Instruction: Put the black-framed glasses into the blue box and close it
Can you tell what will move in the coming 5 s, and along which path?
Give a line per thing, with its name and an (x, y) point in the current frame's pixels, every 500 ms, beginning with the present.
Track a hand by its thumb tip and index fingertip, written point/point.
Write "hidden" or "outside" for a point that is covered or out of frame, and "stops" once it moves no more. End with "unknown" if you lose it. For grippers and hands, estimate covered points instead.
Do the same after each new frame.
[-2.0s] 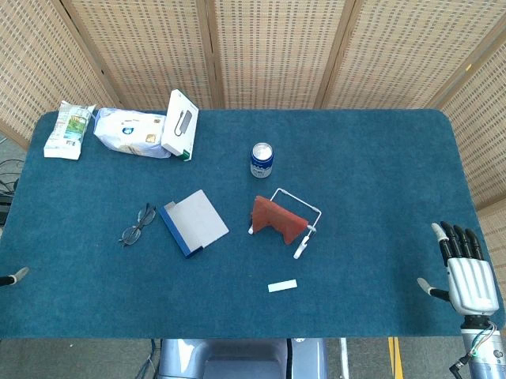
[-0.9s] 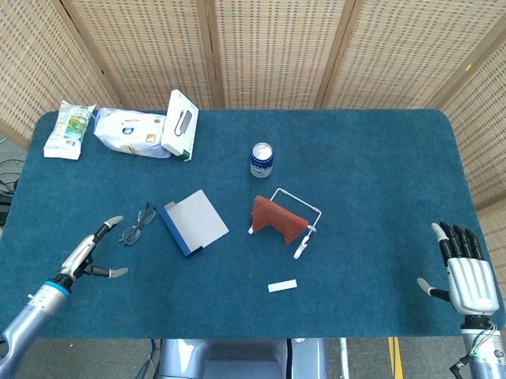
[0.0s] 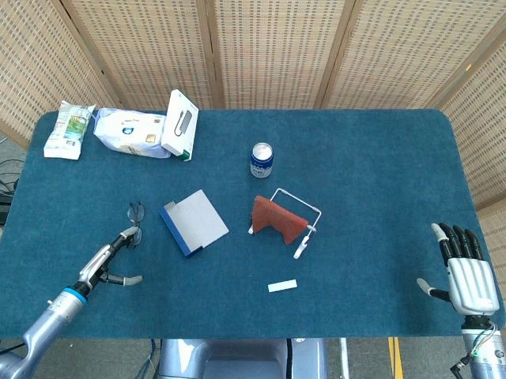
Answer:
black-framed glasses: (135, 223) (134, 231) (134, 231) (134, 231) (134, 231) (134, 231) (134, 231) (134, 231) (139, 223) (176, 213) (193, 216)
left robot hand: (142, 278)/(138, 229) (154, 288)/(155, 235) (128, 268)/(130, 226) (106, 236)/(107, 211) (122, 231)/(125, 213) (131, 227)/(133, 217) (136, 231)/(140, 222) (134, 229)/(136, 223) (135, 220)/(137, 214) (172, 211)/(176, 205) (189, 214)/(193, 208)

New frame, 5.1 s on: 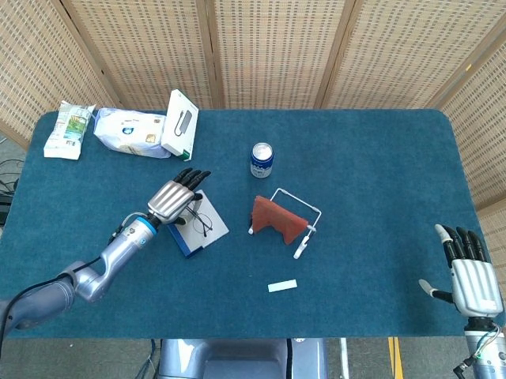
black-framed glasses: (195, 217) (193, 221) (192, 223) (187, 225) (188, 224) (191, 221) (195, 218) (195, 218) (193, 218) stops
left robot hand: (191, 215)/(195, 209) (189, 219)/(193, 214) (188, 221)/(193, 214) (185, 224)/(195, 209) (183, 221)/(200, 199) (187, 217)/(205, 193) (192, 216)/(210, 192) (195, 227)/(214, 201) (206, 243)/(225, 216) (212, 248)/(231, 222) (202, 248)/(218, 221)

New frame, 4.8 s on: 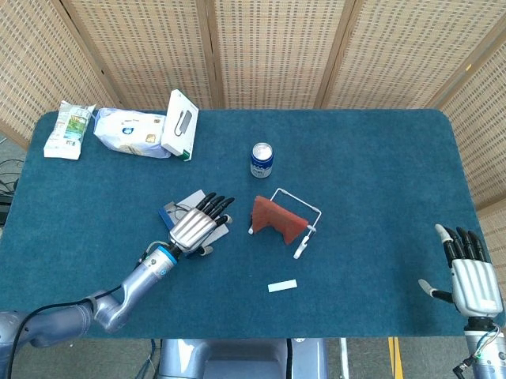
black-framed glasses: (192, 218) (187, 216) (180, 212) (175, 208) (175, 208) (175, 208) (176, 211) (179, 222) (176, 243) (171, 253) (169, 254)
blue glasses box: (193, 223) (185, 220) (176, 214) (171, 211) (171, 211) (171, 211) (172, 212) (176, 223) (175, 241) (171, 250) (167, 252)
left robot hand: (212, 249)/(231, 223) (187, 246)/(200, 219) (157, 237)/(166, 208) (135, 222)/(142, 187) (148, 212)/(149, 168) (168, 206)/(163, 161) (182, 207)/(176, 164) (198, 223)/(198, 179) (202, 257)/(215, 211) (197, 275)/(219, 227) (182, 259)/(203, 208)

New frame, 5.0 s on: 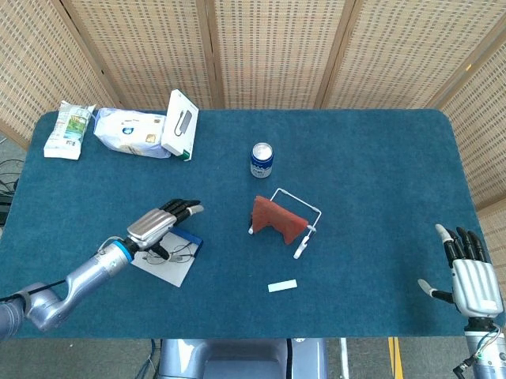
black-framed glasses: (169, 254) (169, 254) (169, 254) (169, 254) (170, 254) (170, 254) (171, 252) (175, 245) stops
left robot hand: (182, 259)/(203, 208) (162, 252)/(177, 202) (164, 254)/(180, 207) (166, 256)/(184, 209) (165, 255)/(184, 208) (158, 258)/(179, 215) (160, 258)/(184, 216) (161, 247)/(189, 207) (162, 241)/(191, 200) (155, 251)/(180, 208) (147, 265)/(167, 224)

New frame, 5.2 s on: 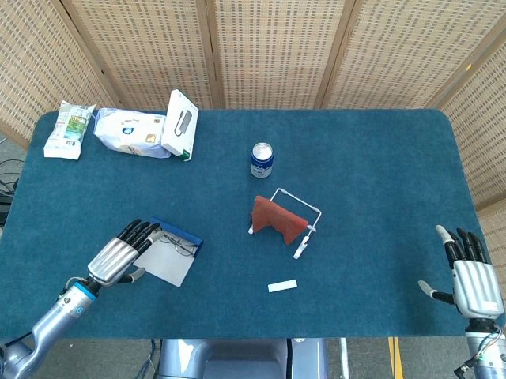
black-framed glasses: (176, 242) (176, 242) (176, 242) (176, 242) (176, 242) (176, 242) (177, 239) (178, 238) (175, 241) (168, 248) (156, 258)
blue glasses box: (167, 252) (167, 252) (167, 252) (167, 252) (167, 252) (168, 250) (169, 247) (171, 244) (169, 244) (163, 248) (153, 256)
left robot hand: (145, 269)/(163, 233) (147, 277)/(166, 242) (149, 277)/(164, 249) (148, 277)/(163, 249) (150, 275)/(164, 248) (151, 273)/(163, 249) (149, 266)/(162, 250) (150, 261)/(162, 245) (150, 259)/(159, 249) (146, 261)/(151, 255) (133, 265)/(137, 260)

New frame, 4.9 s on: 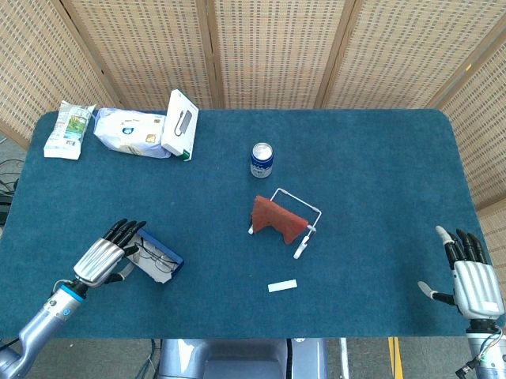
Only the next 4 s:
blue glasses box: (153, 255) (153, 259) (160, 261) stops
left robot hand: (133, 265)/(137, 260) (133, 265)/(138, 259) (146, 264)/(151, 256) (151, 261)/(161, 243) (151, 263)/(169, 223) (152, 273)/(178, 232) (156, 275)/(184, 237) (157, 271)/(173, 246) (155, 270)/(178, 230)

